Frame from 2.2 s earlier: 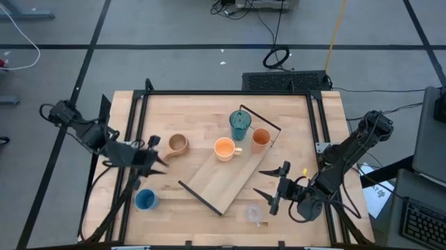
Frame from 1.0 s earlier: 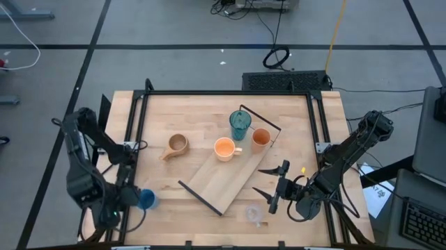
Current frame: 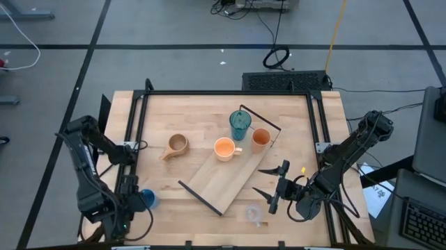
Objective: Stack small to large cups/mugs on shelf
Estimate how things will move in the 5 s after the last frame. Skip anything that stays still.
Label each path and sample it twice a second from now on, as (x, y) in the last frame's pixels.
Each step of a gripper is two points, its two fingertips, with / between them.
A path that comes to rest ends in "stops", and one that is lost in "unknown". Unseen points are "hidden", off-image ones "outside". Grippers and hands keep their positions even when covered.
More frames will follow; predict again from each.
blue plastic cup: (146, 200) (146, 200) (146, 200) (147, 199) (147, 198) (148, 195) (153, 190) (167, 178) (186, 154) (204, 148) (216, 161)
robot's left gripper: (139, 195)/(136, 209) (143, 202)/(141, 213) (146, 204)/(144, 211) (145, 207)/(145, 208) (144, 209)/(144, 209) (142, 204)/(142, 204) (144, 201)/(144, 201) (157, 186)/(157, 186) (176, 160)/(176, 160) (194, 152)/(194, 152) (209, 168)/(209, 168)
robot's right gripper: (253, 187)/(258, 171) (253, 187)/(258, 171) (253, 187)/(258, 171) (253, 187)/(258, 171) (253, 187)/(258, 171) (253, 187)/(258, 171) (253, 187)/(258, 171) (253, 187)/(258, 171) (251, 185)/(257, 170) (242, 178)/(248, 162) (239, 177)/(244, 161)

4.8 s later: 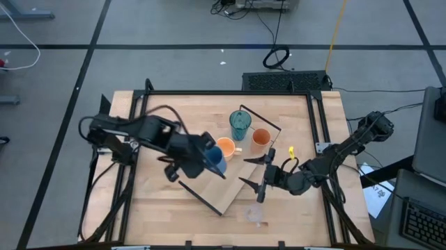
blue plastic cup: (215, 160) (218, 163) (220, 165) (221, 165) (223, 164) (223, 163) (223, 163) (224, 163) (237, 165) (246, 170) (250, 169)
robot's left gripper: (204, 164)/(204, 164) (211, 169)/(210, 169) (210, 169)/(210, 169) (211, 169)/(210, 169) (212, 169)/(211, 169) (214, 169)/(213, 170) (216, 168)/(213, 171) (219, 159)/(211, 170) (200, 144)/(198, 157) (193, 142)/(194, 154) (192, 144)/(193, 156)
robot's right gripper: (239, 177)/(244, 161) (239, 177)/(244, 161) (230, 172)/(234, 156) (225, 174)/(229, 155) (221, 174)/(223, 155) (221, 172)/(223, 157) (221, 173)/(223, 158) (223, 175)/(224, 160) (234, 176)/(238, 160) (244, 181)/(249, 164) (240, 186)/(246, 170)

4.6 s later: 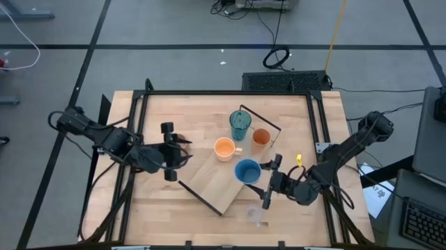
blue plastic cup: (248, 172) (250, 168) (252, 165) (247, 165) (244, 165) (243, 164) (242, 162) (241, 163) (241, 163) (246, 165) (247, 165)
robot's left gripper: (192, 142)/(193, 155) (192, 145)/(193, 157) (193, 145)/(194, 157) (193, 146)/(194, 158) (193, 146)/(194, 158) (193, 151)/(193, 163) stops
robot's right gripper: (244, 182)/(250, 166) (240, 185)/(246, 169) (246, 175)/(251, 161) (241, 174)/(247, 161) (239, 173)/(245, 161) (238, 171)/(245, 160) (237, 170)/(244, 159) (237, 171)/(244, 159) (237, 172)/(245, 158) stops

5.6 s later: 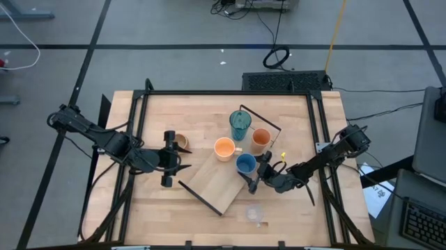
robot's right gripper: (238, 171)/(245, 156) (237, 172)/(246, 156) (238, 172)/(247, 155) (239, 172)/(247, 155) (239, 176)/(246, 158) (243, 174)/(250, 156) (246, 177)/(253, 158) (255, 179)/(261, 160) (258, 186)/(262, 171) (249, 182)/(252, 171) (248, 180)/(252, 170)

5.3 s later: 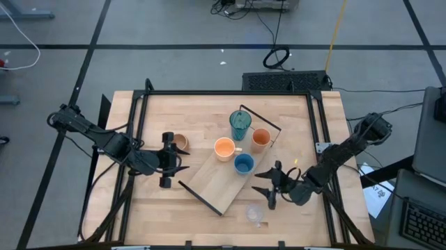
robot's right gripper: (252, 186)/(254, 176) (249, 192)/(252, 180) (249, 201)/(251, 188) (248, 210)/(250, 198) (254, 231)/(259, 220) (259, 234)/(266, 227) (256, 234)/(264, 227) (256, 226)/(265, 219) (260, 217)/(267, 212) (262, 216)/(264, 214) (258, 219)/(259, 218)

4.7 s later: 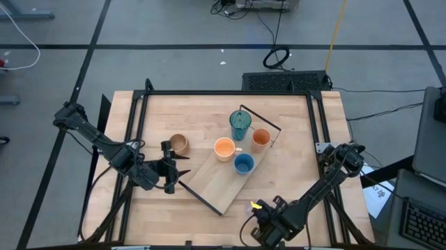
clear plastic measuring cup: (254, 213) (250, 212) (242, 197) (227, 186) (214, 173) (206, 160) (206, 165) (211, 168) (214, 170) (215, 172) (218, 174)
robot's left gripper: (190, 159)/(191, 170) (190, 158)/(191, 170) (194, 162)/(194, 174) (196, 166)/(195, 178) (199, 166)/(196, 182) (198, 160)/(197, 176) (198, 163)/(195, 178) (206, 164)/(200, 177) (212, 169)/(205, 180) (212, 170)/(208, 176) (212, 172)/(208, 177)
robot's right gripper: (261, 218)/(261, 217) (258, 218)/(259, 218) (251, 200)/(251, 200) (235, 188)/(235, 188) (224, 174)/(224, 173) (214, 160)/(215, 159) (215, 162)/(215, 161) (218, 169)/(219, 168) (224, 174)/(224, 174) stops

